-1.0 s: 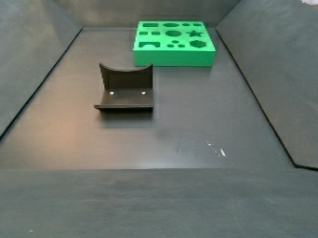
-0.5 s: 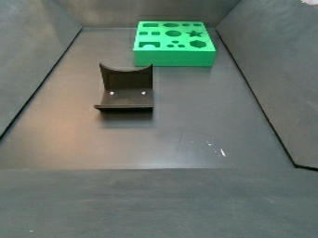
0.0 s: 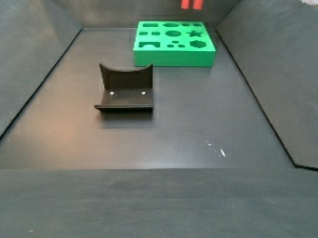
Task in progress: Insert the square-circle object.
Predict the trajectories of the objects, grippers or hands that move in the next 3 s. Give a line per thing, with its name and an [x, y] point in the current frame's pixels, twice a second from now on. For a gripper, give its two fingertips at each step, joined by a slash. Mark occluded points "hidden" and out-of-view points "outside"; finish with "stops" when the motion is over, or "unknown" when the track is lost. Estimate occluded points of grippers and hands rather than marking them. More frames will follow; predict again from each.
red two-pronged peg: [192, 2] [195, 6] [196, 8] [194, 9] [195, 11] [198, 12] [195, 16]
robot gripper: outside outside [186, 2]/[209, 4] [184, 4]/[207, 5] [184, 6]/[207, 7] [187, 10]/[210, 11] [183, 16]/[205, 17]

